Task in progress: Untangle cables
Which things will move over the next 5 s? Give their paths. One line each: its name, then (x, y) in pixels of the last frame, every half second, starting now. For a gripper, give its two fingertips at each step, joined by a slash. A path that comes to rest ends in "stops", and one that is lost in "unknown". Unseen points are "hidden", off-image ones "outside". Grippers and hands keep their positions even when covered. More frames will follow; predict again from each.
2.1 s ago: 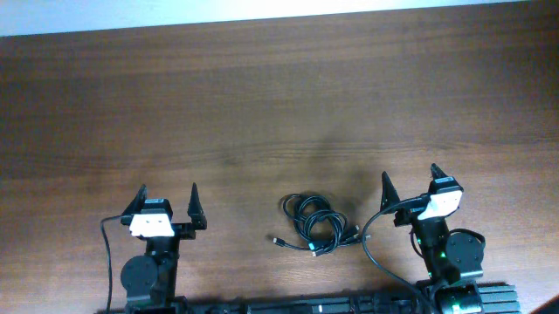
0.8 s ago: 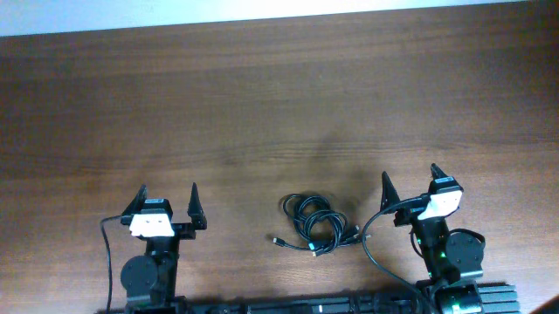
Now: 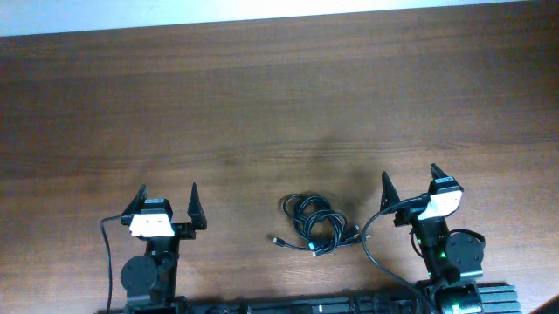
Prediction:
robot's left gripper: (146, 185)/(193, 184) (146, 186)/(193, 184) (137, 189)/(186, 185) (134, 176)/(183, 171) (135, 168)/(183, 164) (142, 160)/(190, 163) (144, 157)/(191, 161) (152, 154)/(198, 159) (178, 152)/(220, 163) (254, 162)/(281, 195) (281, 170)/(301, 203)

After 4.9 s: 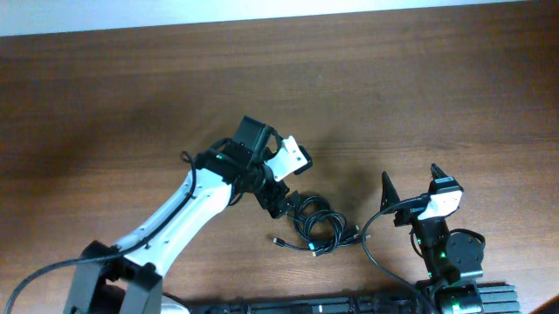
tangled black cable bundle: (318, 224) (318, 224) (318, 224) (316, 226) (311, 195) (309, 189) (316, 157) (339, 138) (349, 137) (355, 145) (343, 161)
robot's left gripper: (280, 170)/(301, 204) (282, 171)/(303, 202) (295, 174)/(314, 208) (291, 181)/(307, 208) (289, 167)/(295, 176) (294, 167)/(294, 167) (303, 131)/(303, 131) (314, 111)/(314, 111) (329, 111)/(329, 111) (337, 115)/(337, 115) (319, 124)/(319, 124)
robot's right gripper: (386, 173)/(431, 165) (386, 173)/(431, 165) (386, 173)/(431, 165) (386, 173)/(430, 165) (386, 173)/(431, 165) (386, 173)/(431, 165) (386, 173)/(430, 165) (391, 166)/(438, 159) (386, 172)/(433, 158) (374, 191)/(419, 155) (361, 207)/(399, 163)

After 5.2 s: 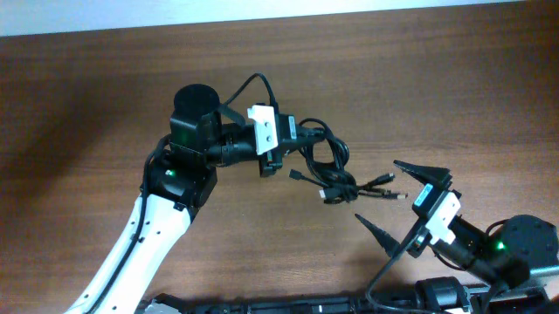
tangled black cable bundle: (335, 167) (337, 180) (347, 181) (353, 177) (357, 176) (357, 175) (352, 180) (343, 188) (349, 177) (354, 166) (358, 159)
robot's left gripper: (323, 137)/(323, 137) (328, 151)/(328, 151) (345, 160)/(345, 160) (347, 147)/(347, 147) (356, 154)/(356, 154) (353, 150)/(353, 150) (346, 154)/(346, 154) (335, 161)/(335, 161) (331, 121)/(331, 121) (337, 131)/(337, 131) (345, 132)/(345, 132)
robot's right gripper: (357, 213)/(392, 163) (355, 222)/(380, 175) (357, 219)/(376, 182) (358, 217)/(375, 184) (365, 204)/(367, 199) (368, 196)/(368, 196) (372, 186)/(374, 184) (389, 166)/(397, 159) (375, 181)/(422, 144) (390, 169)/(443, 142) (391, 170)/(444, 143)

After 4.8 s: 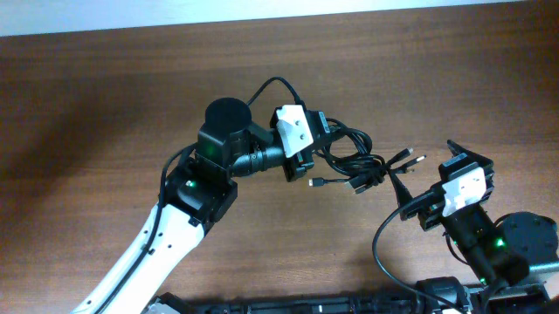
tangled black cable bundle: (357, 160) (359, 157) (359, 156) (364, 166) (369, 175) (374, 180) (379, 181) (379, 163) (371, 152) (376, 160) (384, 173)
robot's left gripper: (343, 133)/(343, 133) (346, 130)/(346, 130) (346, 130)/(346, 130) (353, 153)/(353, 153) (362, 171)/(362, 171) (360, 180)/(360, 180) (356, 191)/(356, 191) (359, 159)/(359, 159) (349, 143)/(349, 143) (362, 159)/(362, 159) (367, 170)/(367, 170)
robot's right gripper: (391, 169)/(444, 142) (389, 171)/(442, 144) (389, 171)/(442, 144) (390, 171)/(442, 143) (391, 168)/(444, 140) (395, 164)/(450, 140) (399, 161)/(455, 141) (399, 160)/(454, 141) (412, 158)/(470, 146) (407, 161)/(463, 148) (416, 160)/(422, 157)

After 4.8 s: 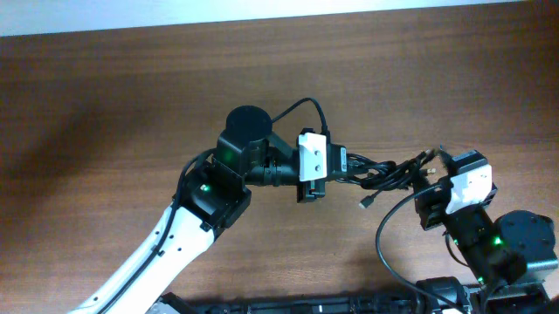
tangled black cable bundle: (383, 174) (386, 173) (387, 178) (386, 186) (381, 190) (376, 193) (370, 193) (365, 194) (353, 184) (345, 159) (348, 122)
robot's left gripper: (366, 169)/(366, 169) (365, 172)/(365, 172) (362, 177)/(362, 177) (363, 188)/(363, 188) (359, 197)/(359, 197) (349, 187)/(349, 187) (338, 155)/(338, 155) (342, 181)/(342, 181) (330, 172)/(330, 172) (331, 140)/(331, 140) (324, 112)/(324, 112)
robot's right gripper: (410, 162)/(438, 152) (416, 156)/(417, 156) (408, 154)/(409, 154) (405, 153)/(412, 149) (383, 166)/(434, 135) (401, 162)/(456, 144) (391, 174)/(443, 149) (388, 174)/(439, 145) (407, 160)/(463, 144) (399, 164)/(454, 145) (382, 175)/(431, 147)

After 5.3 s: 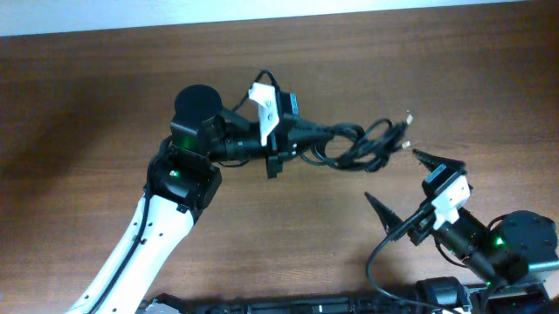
tangled black cable bundle: (358, 147) (360, 166) (362, 171) (366, 175) (369, 180) (375, 175) (385, 157) (392, 145) (397, 138) stops
robot's left gripper: (332, 136)/(332, 136) (333, 159)/(333, 159) (333, 159)/(333, 159) (333, 162)/(333, 162) (343, 171)/(343, 171) (345, 156)/(344, 170) (343, 127)/(343, 186) (325, 108)/(348, 144) (340, 120)/(366, 148) (350, 122)/(369, 145) (360, 126)/(372, 142)
robot's right gripper: (367, 192)/(409, 152) (362, 202)/(400, 156) (358, 210)/(391, 161) (361, 205)/(387, 168) (373, 188)/(374, 186) (376, 184)/(377, 183) (386, 170)/(387, 170) (406, 152)/(406, 151) (408, 148)/(409, 147) (404, 149)/(405, 149) (399, 153)/(400, 152)

